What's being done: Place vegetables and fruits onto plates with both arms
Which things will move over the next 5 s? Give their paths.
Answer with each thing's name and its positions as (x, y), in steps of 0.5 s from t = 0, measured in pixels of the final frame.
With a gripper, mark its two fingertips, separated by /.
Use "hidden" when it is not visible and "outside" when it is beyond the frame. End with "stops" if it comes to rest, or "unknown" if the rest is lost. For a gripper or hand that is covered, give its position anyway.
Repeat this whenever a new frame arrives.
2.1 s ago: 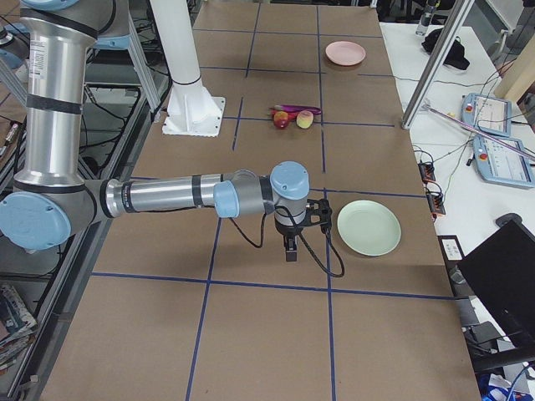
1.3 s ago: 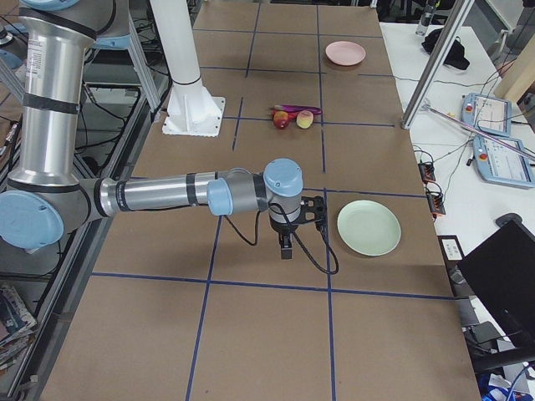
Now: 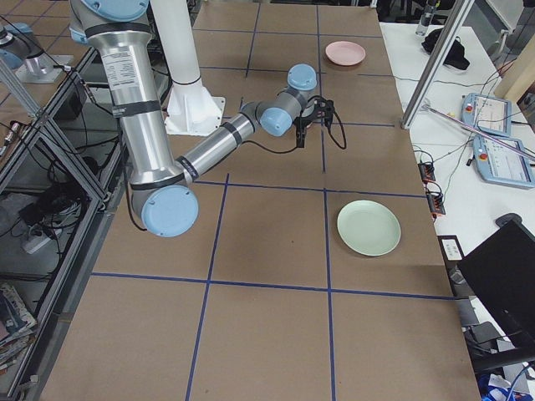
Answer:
red-yellow pomegranate: hidden hidden (281, 119) (281, 119) (281, 119) (289, 128) (301, 139) (324, 163) (355, 199) (368, 227) (365, 243)
robot's left gripper: outside outside outside outside outside outside outside outside (298, 7)/(294, 10) (303, 35)/(300, 38) (298, 73)/(293, 78)
robot's right gripper: (303, 128)/(302, 149) (294, 102)/(293, 120) (294, 101)/(292, 116) (286, 107)/(285, 122) (282, 112)/(281, 126) (283, 114)/(282, 125) (290, 119)/(289, 131) (326, 157)/(329, 169) (362, 199)/(368, 214) (368, 216)/(373, 231) (368, 198)/(375, 217)

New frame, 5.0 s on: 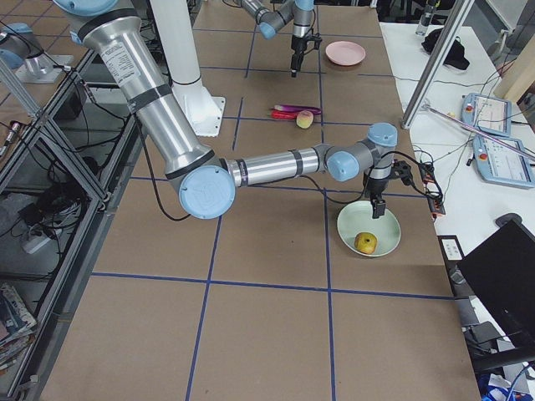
purple eggplant: (298, 109) (298, 109) (298, 109) (302, 107) (314, 95) (331, 69) (347, 45) stops
robot's left gripper: (298, 71)/(294, 76) (299, 93)/(295, 99) (295, 104)/(291, 110) (295, 107)/(292, 111) (312, 94)/(312, 97) (339, 53)/(340, 56) (340, 45)/(341, 49) (341, 41)/(343, 51) stops
robot's right gripper: (368, 199)/(375, 218) (364, 191)/(371, 211) (362, 190)/(369, 209) (362, 190)/(368, 209) (358, 176)/(363, 195) (328, 135)/(327, 153) (303, 115)/(299, 132) (298, 112)/(294, 128) (303, 109)/(298, 124) (309, 108)/(303, 123) (310, 111)/(304, 125)

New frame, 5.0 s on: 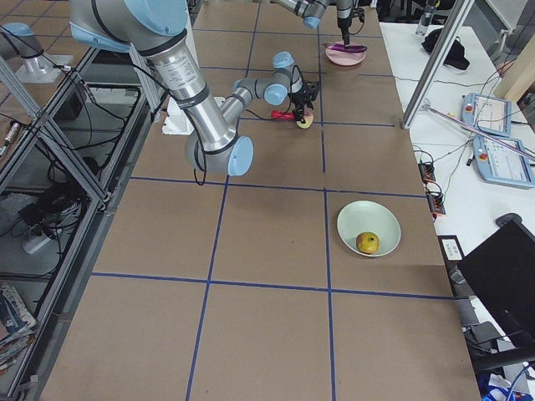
yellow-pink peach: (304, 119) (316, 128) (330, 143) (350, 172) (369, 201) (362, 213) (359, 220) (365, 217) stops
red chili pepper: (287, 115) (287, 115) (287, 115) (287, 115) (287, 115) (287, 115) (292, 110) (306, 94) (322, 81) (337, 67) (351, 55)
robot's left gripper: (343, 42)/(346, 51) (329, 65)/(333, 73) (302, 92)/(305, 99) (287, 105)/(287, 114) (283, 107)/(281, 117) (282, 110)/(280, 117) (281, 111)/(281, 114) (298, 94)/(298, 97) (335, 61)/(336, 64) (351, 44)/(351, 47) (347, 41)/(347, 50)
robot's right gripper: (310, 111)/(304, 125) (310, 118)/(306, 129) (335, 134)/(333, 147) (364, 171)/(365, 184) (370, 198)/(373, 211) (368, 208)/(372, 221) (368, 205)/(374, 220) (371, 199)/(377, 214) (357, 184)/(362, 201) (340, 175)/(344, 193) (334, 171)/(339, 189)

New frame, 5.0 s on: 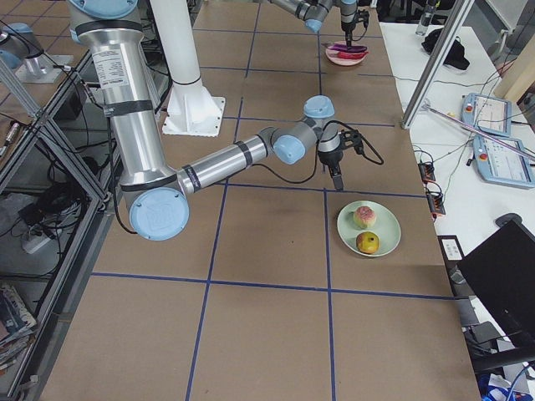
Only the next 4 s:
robot's left gripper: (347, 41)/(347, 50) (335, 31)/(334, 41) (329, 6)/(326, 12) outside outside outside outside stops
robot's right gripper: (335, 171)/(340, 190) (316, 173)/(319, 193) (317, 189)/(321, 211) (299, 217)/(305, 243) (276, 226)/(278, 255) (273, 233)/(274, 262) stops

